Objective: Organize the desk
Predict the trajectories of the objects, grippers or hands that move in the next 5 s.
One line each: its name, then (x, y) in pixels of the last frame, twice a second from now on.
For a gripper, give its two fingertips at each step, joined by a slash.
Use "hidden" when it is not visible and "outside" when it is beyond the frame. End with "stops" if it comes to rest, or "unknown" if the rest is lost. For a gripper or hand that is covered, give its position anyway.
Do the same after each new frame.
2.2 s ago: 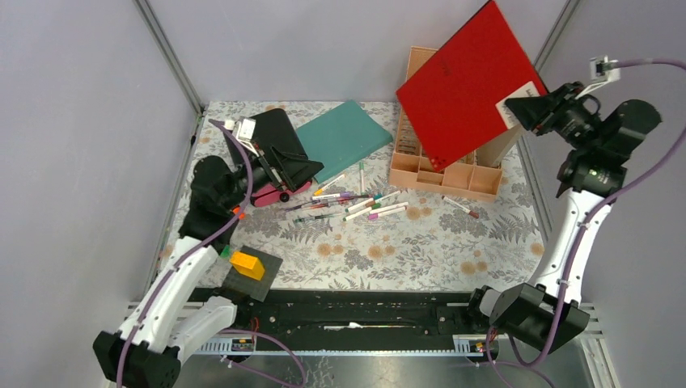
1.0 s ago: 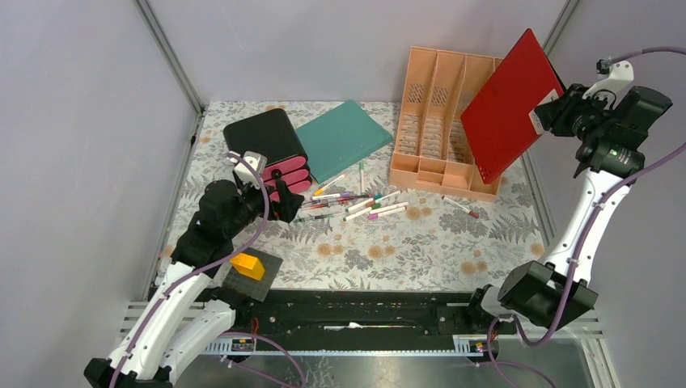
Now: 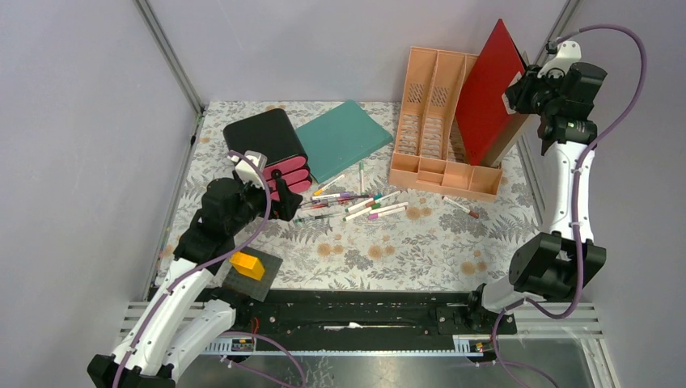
red binder: (490, 94) (489, 91) (488, 92) (485, 91) (482, 92) (472, 104) (473, 103) (479, 102) stops
robot's left gripper: (274, 189)/(302, 196) (274, 189)/(301, 196) (273, 189)/(301, 195) (273, 189)/(301, 195) (273, 189)/(301, 195) (276, 190)/(303, 196) (294, 192)/(317, 200) (318, 189)/(341, 195) (332, 172)/(358, 170) (337, 164)/(351, 161) (319, 162)/(326, 160)
robot's right gripper: (507, 89)/(513, 89) (505, 84)/(512, 84) (504, 90)/(511, 89) (494, 87)/(501, 87) (494, 86)/(500, 86) (479, 112)/(492, 111) (479, 113)/(516, 103) (437, 178)/(458, 161) (434, 182)/(452, 164) stops

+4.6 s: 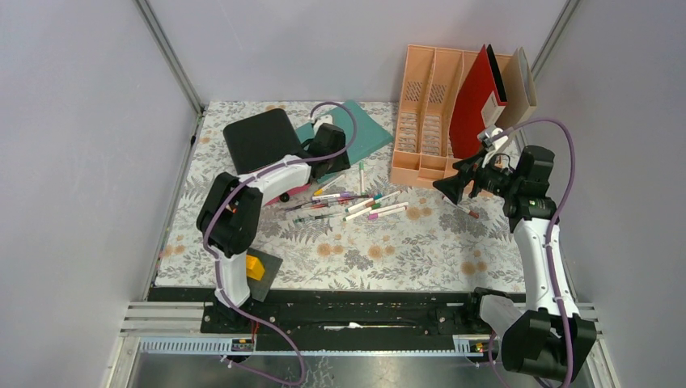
teal folder: (342, 139) (342, 139) (342, 139) (342, 139) (342, 139) (340, 140) (339, 139) (333, 132) (326, 122) (322, 123) (320, 125)
black box with pink drawers: (268, 154) (264, 156) (248, 160) (240, 162) (233, 163) (229, 164) stops
pink drawer with black knob: (270, 156) (265, 159) (248, 162) (240, 164) (233, 165) (229, 166) stops
robot's left gripper: (334, 164)/(346, 161) (316, 162)/(324, 159) (301, 174)/(314, 168) (308, 177)/(320, 169) (314, 177)/(321, 169) (320, 177)/(324, 169) (324, 163)/(324, 163) (322, 147)/(322, 147) (317, 137)/(317, 137) stops
robot's right gripper: (433, 182)/(452, 165) (433, 183)/(451, 166) (433, 184)/(450, 167) (433, 184)/(450, 167) (433, 184)/(450, 167) (432, 184)/(450, 168) (432, 185)/(449, 168) (426, 188)/(441, 170) (376, 172)/(388, 155) (354, 143)/(371, 155) (344, 135)/(359, 154)

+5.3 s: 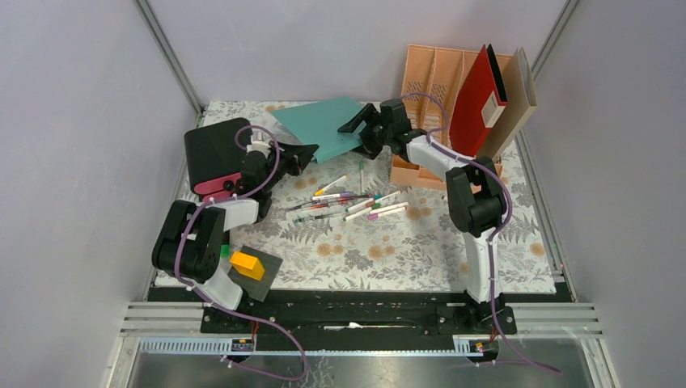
teal folder: (322, 128) (325, 130) (326, 120) (336, 133) (353, 177) (358, 192) (361, 192) (360, 195) (363, 195) (365, 196) (408, 154)
robot's left gripper: (317, 144)/(317, 144) (324, 160)/(324, 160) (320, 173)/(325, 164) (296, 173)/(310, 181) (310, 191)/(312, 212) (333, 199)/(333, 226) (342, 208)/(342, 208) (339, 208)/(339, 208) (340, 205)/(340, 205) (339, 200)/(340, 203) (298, 167)/(319, 176)
robot's right gripper: (339, 130)/(353, 148) (338, 130)/(339, 132) (338, 120)/(340, 121) (356, 136)/(357, 134) (385, 186)/(385, 183) (390, 197)/(389, 194) (392, 198)/(391, 195) (393, 197)/(390, 177) (392, 179)/(390, 164) (391, 171)/(391, 171) (423, 140)/(423, 140)

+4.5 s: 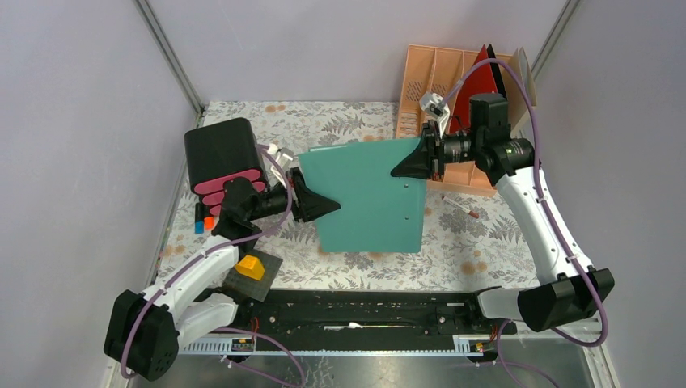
teal folder: (366, 196) (411, 150) (457, 104) (465, 92) (465, 87) (459, 86) (453, 93) (450, 98) stops
robot's left gripper: (338, 197)/(340, 203) (296, 166)/(318, 176) (277, 183)/(305, 189) (275, 182)/(303, 188) (273, 182)/(301, 187) (272, 182)/(300, 187) (272, 182)/(300, 187) (272, 182)/(300, 187) (272, 182)/(300, 187) (271, 182)/(299, 186) (260, 183)/(288, 181)
robot's right gripper: (391, 171)/(391, 171) (426, 137)/(426, 137) (473, 98)/(473, 98) (489, 84)/(489, 84) (481, 73)/(481, 73) (469, 84)/(469, 84) (464, 89)/(464, 89) (448, 98)/(472, 96) (444, 116)/(475, 104) (419, 180)/(434, 160) (415, 197)/(427, 176)

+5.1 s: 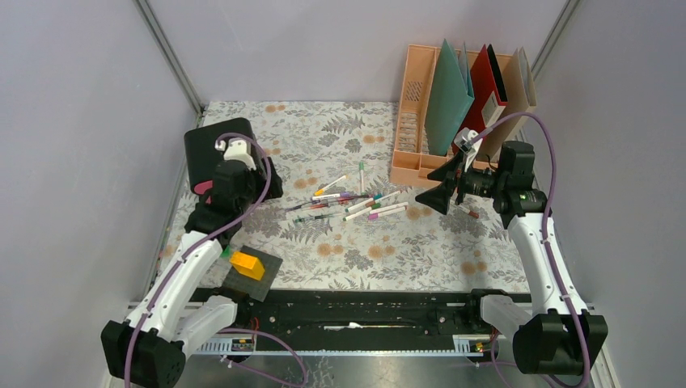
black box with pink drawers: (226, 165) (226, 165) (227, 165) (232, 163) (253, 152) (257, 150) stops
pink drawer with black knob: (225, 166) (225, 166) (225, 166) (232, 164) (256, 151) (262, 148) stops
robot's left gripper: (251, 183)/(279, 178) (188, 171)/(217, 152) (175, 179)/(191, 154) (195, 177)/(200, 160) (227, 166)/(231, 153) (220, 173)/(229, 153) (231, 178)/(249, 162) (267, 181)/(291, 168) (266, 167)/(281, 157) (267, 165)/(276, 158) (275, 169)/(282, 164)

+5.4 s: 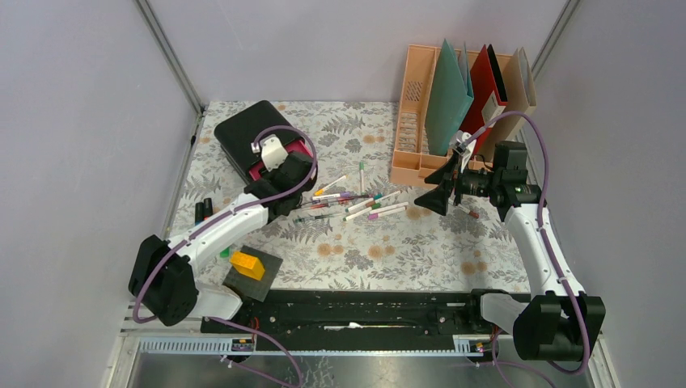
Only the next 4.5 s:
robot's left gripper: (284, 183)/(301, 174) (289, 185)/(318, 179) (316, 192)/(341, 197) (351, 215)/(371, 224) (378, 215)/(393, 226) (379, 213)/(389, 223) (379, 210)/(387, 217) (378, 213)/(384, 218) (380, 220)/(381, 221) (371, 220)/(372, 221)

